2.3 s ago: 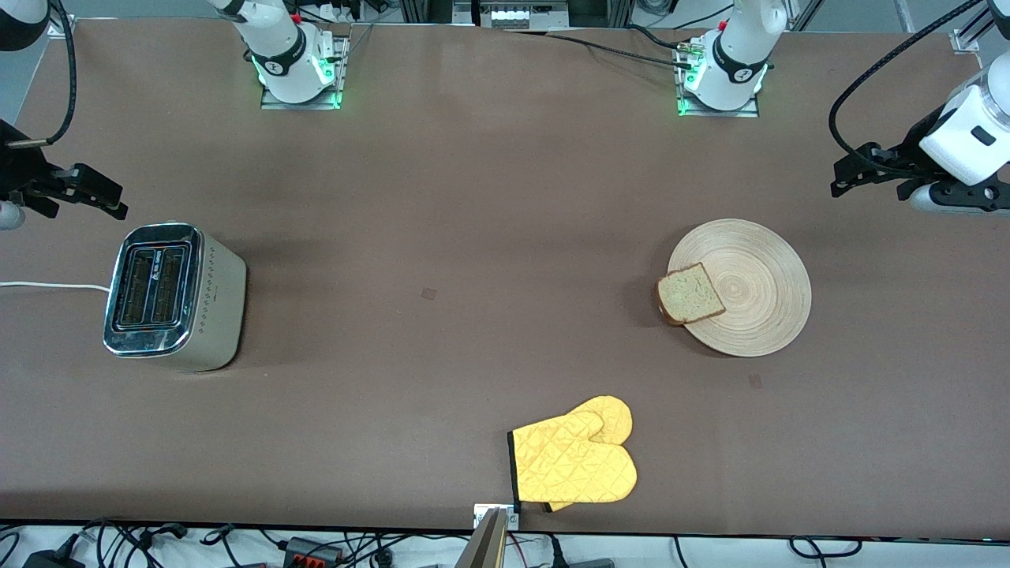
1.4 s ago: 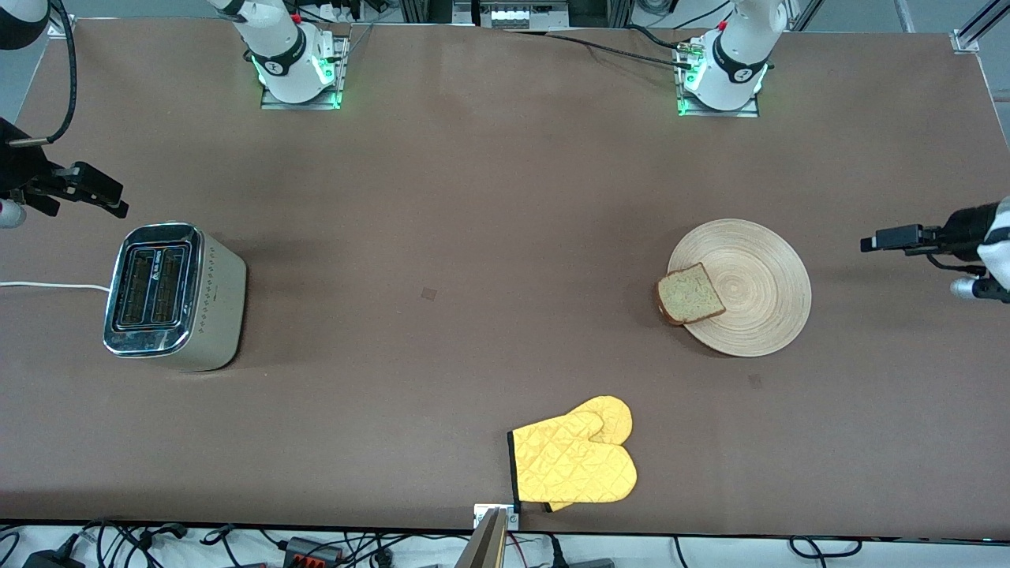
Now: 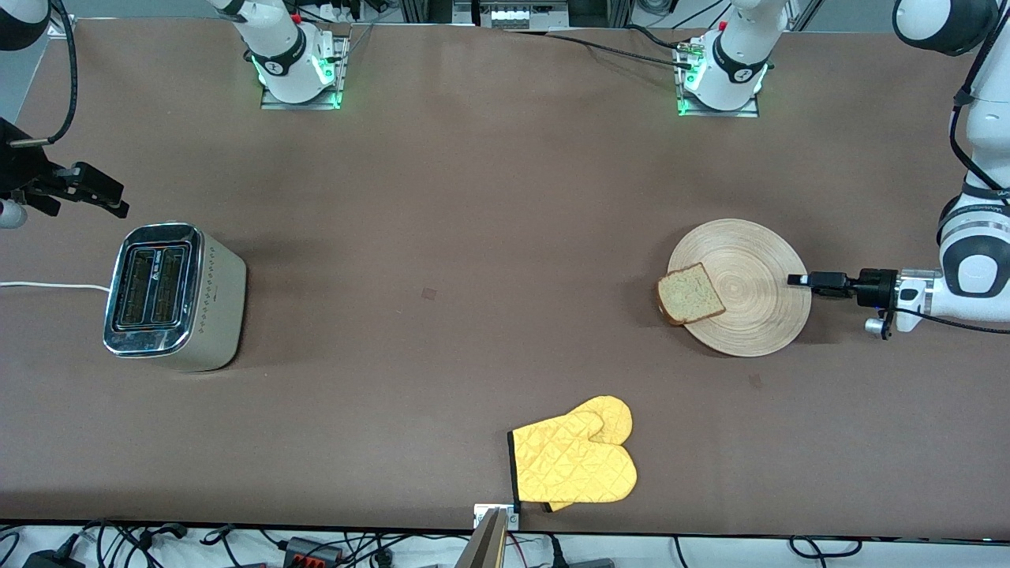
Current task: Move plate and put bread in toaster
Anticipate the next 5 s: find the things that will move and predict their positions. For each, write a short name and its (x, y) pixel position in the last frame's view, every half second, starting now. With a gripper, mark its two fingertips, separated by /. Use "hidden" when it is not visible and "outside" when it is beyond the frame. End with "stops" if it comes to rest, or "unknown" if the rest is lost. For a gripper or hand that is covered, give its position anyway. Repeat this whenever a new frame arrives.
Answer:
round wooden plate: (739, 287) (705, 290) (667, 293) (571, 287) (476, 280) (455, 272) (460, 269) (478, 272) (497, 275) (507, 276) (507, 276)
slice of bread: (691, 293) (655, 297) (615, 299) (519, 288) (423, 278) (404, 269) (410, 265) (430, 265) (450, 265) (461, 265) (461, 265)
robot's left gripper: (789, 280)/(796, 287) (784, 280)/(784, 281) (725, 290)/(725, 291) (590, 276)/(590, 278) (524, 287)/(525, 289) (505, 275)/(507, 277) (508, 280)/(511, 283) (560, 293)/(563, 297) (579, 293)/(585, 305) (662, 289)/(674, 313) (787, 285)/(807, 318)
robot's right gripper: (61, 211)/(123, 213) (59, 211)/(121, 213) (61, 211)/(123, 213) (74, 218)/(134, 221) (138, 249)/(192, 248) (230, 268)/(279, 261) (260, 270)/(304, 267) (308, 267)/(343, 270) (318, 267)/(352, 271) (339, 264)/(372, 267) (381, 262)/(410, 265)

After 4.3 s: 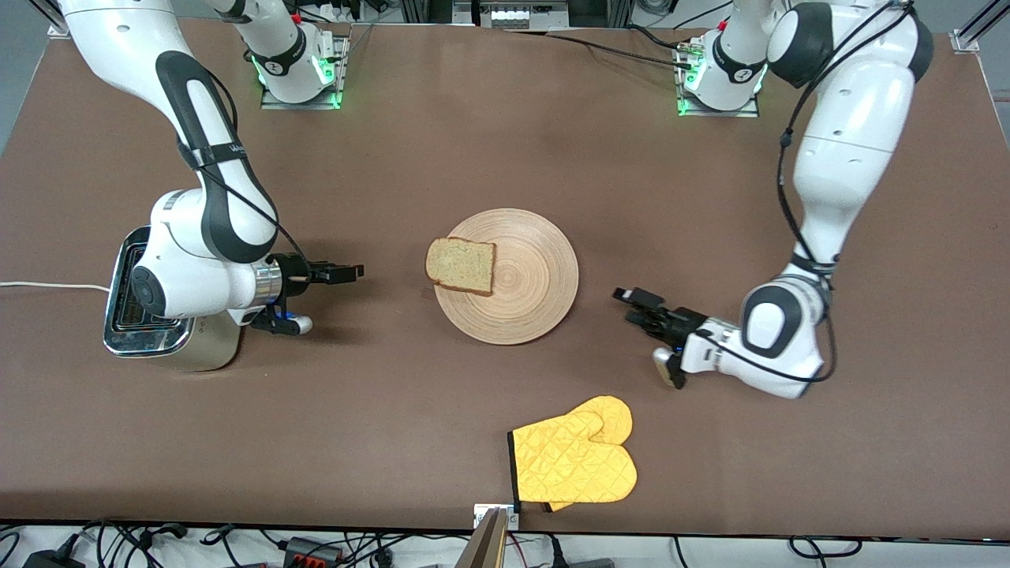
slice of bread: (461, 265) (461, 265) (461, 265) (461, 265) (463, 266) (465, 267) (463, 269) (435, 273) (354, 271) (256, 266) (158, 261)
robot's left gripper: (612, 292)/(623, 313) (735, 293)/(752, 320) (860, 288)/(886, 326) (960, 259)/(1006, 302) (894, 240)/(942, 279) (881, 220)/(939, 229) (834, 215)/(899, 216) (812, 206)/(876, 209) (810, 200)/(873, 202) (828, 211)/(886, 210) (805, 187)/(863, 190)
robot's right gripper: (326, 266)/(359, 270) (363, 260)/(396, 263) (399, 263)/(425, 265) (413, 265)/(437, 268) (423, 264)/(441, 266) (427, 265)/(436, 266) (430, 266)/(433, 266) (409, 269)/(412, 269) (306, 265)/(310, 265) (188, 262)/(193, 262) (115, 248)/(121, 248)

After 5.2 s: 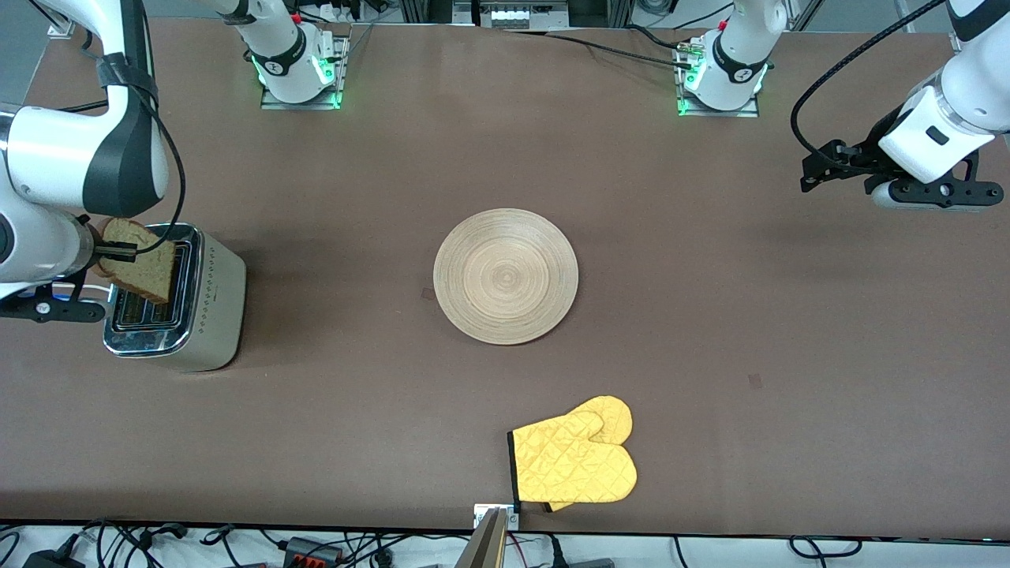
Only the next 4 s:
slice of bread: (137, 262) (143, 272) (148, 278) (155, 284) stops
robot's right gripper: (98, 248)/(103, 249) (103, 261)/(108, 261) (114, 266)/(119, 266) (108, 273)/(152, 276) (101, 269)/(162, 272) (99, 261)/(160, 263) (61, 272)/(118, 276) (58, 260)/(119, 263) (71, 229)/(131, 232)

